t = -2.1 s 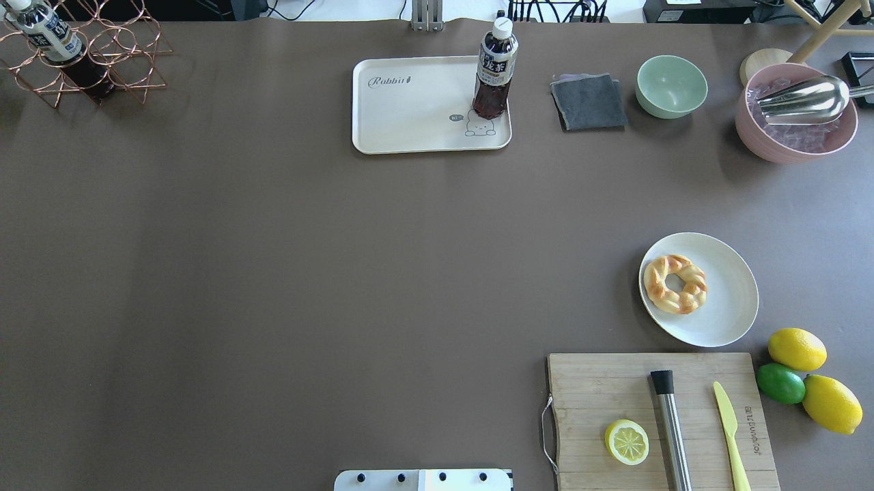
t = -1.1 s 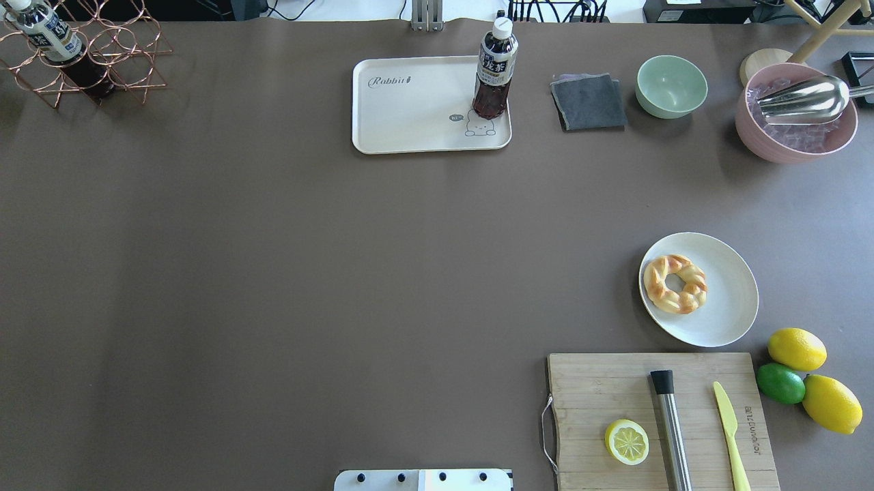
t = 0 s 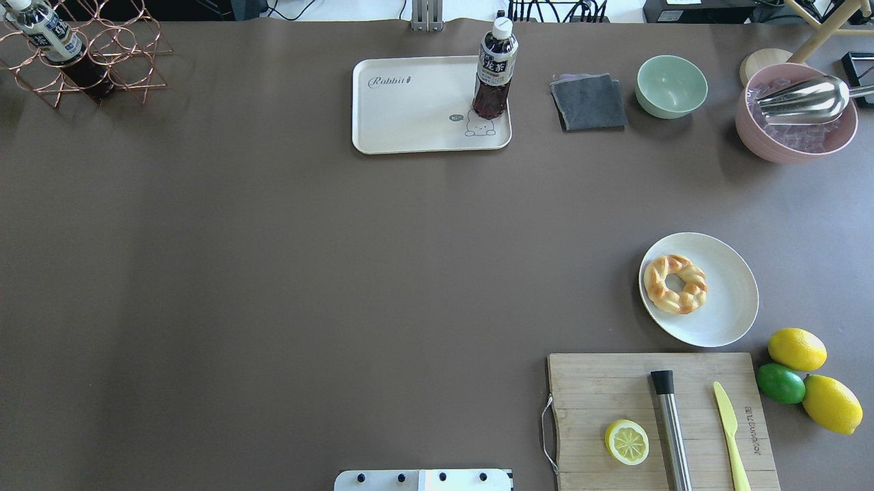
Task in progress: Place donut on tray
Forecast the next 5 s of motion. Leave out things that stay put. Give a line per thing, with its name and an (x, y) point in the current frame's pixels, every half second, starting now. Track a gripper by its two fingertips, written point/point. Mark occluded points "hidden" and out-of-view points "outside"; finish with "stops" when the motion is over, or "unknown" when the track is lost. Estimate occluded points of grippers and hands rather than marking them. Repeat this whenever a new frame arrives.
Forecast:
white round plate: (699, 289) (699, 289) (699, 289) (699, 289) (699, 289) (698, 288) (676, 272) (610, 225) (475, 202) (333, 195) (223, 205)
golden twisted donut: (676, 284) (676, 284) (676, 284) (676, 284) (676, 284) (675, 282) (652, 267) (588, 219) (462, 191) (329, 179) (224, 187)
robot's left gripper: outside outside outside outside outside outside outside outside/(13, 143) (59, 137)/(93, 127) (89, 137)/(124, 127) (84, 155)/(117, 146)
robot's right gripper: outside (863, 178)/outside (771, 205)/(818, 205) (732, 243)/(771, 246) (739, 276)/(770, 277) (742, 284)/(752, 285) (730, 276)/(731, 276) (663, 228)/(665, 228) (549, 192)/(551, 192) (398, 214)/(401, 215) (288, 229)/(290, 230)

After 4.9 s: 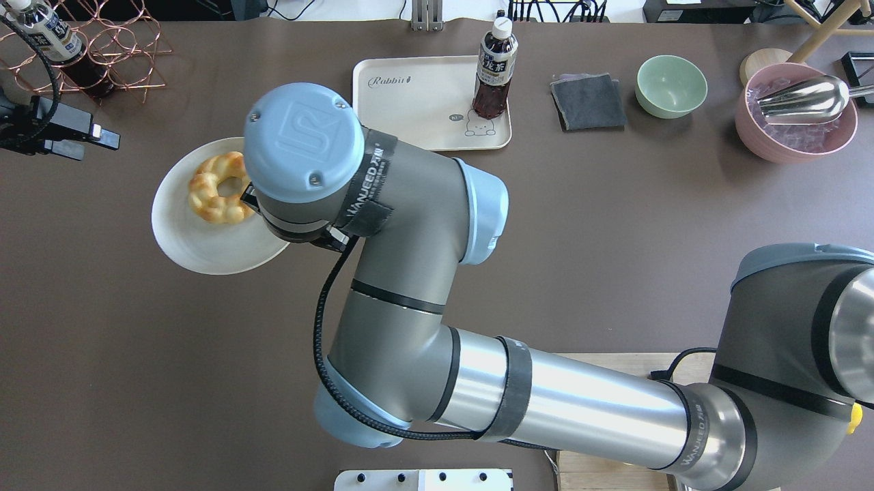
white round plate: (224, 206) (214, 198) (210, 195) (207, 193) (207, 190) (209, 186) (210, 183) (257, 140) (314, 100) (348, 82) (387, 82)
golden twisted donut: (225, 188) (215, 182) (211, 180) (208, 178) (209, 175) (211, 173) (213, 171) (255, 131) (308, 95) (340, 80) (379, 82)
robot's left gripper: (85, 152)/(119, 143) (84, 177)/(113, 171) (108, 203)/(132, 198) (134, 203)/(149, 199) (141, 204)/(152, 201) (144, 203)/(146, 203) (151, 197)/(153, 196) (194, 158)/(196, 157) (266, 129)/(268, 128) (314, 118)/(315, 116) (364, 120)/(365, 118)
robot's right gripper: (295, 230)/(298, 231) (274, 223)/(277, 224) (274, 218)/(276, 219) (270, 217)/(272, 218) (267, 217)/(270, 219) (266, 215)/(269, 217) (246, 192)/(294, 218) (292, 174)/(358, 205) (432, 146)/(494, 163) (577, 128)/(634, 129) (742, 128)/(795, 118)

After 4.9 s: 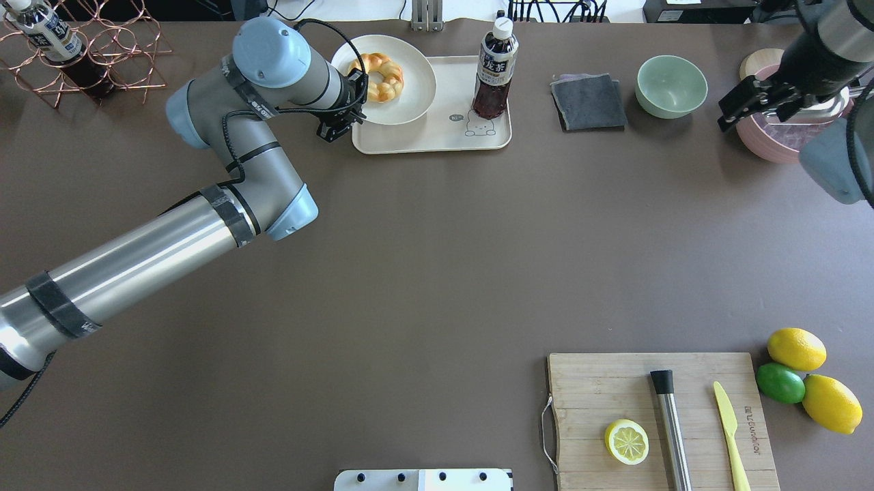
white round plate: (384, 79) (407, 97) stops
golden twisted donut: (376, 79) (400, 98) (400, 102) stops
robot's left gripper: (358, 119)/(360, 118) (382, 123)/(388, 114) (314, 150)/(348, 116) (115, 158)/(168, 147) outside outside outside outside outside stops
robot's right gripper: (724, 127)/(778, 117) (829, 142)/outside (871, 155)/outside outside outside outside stops

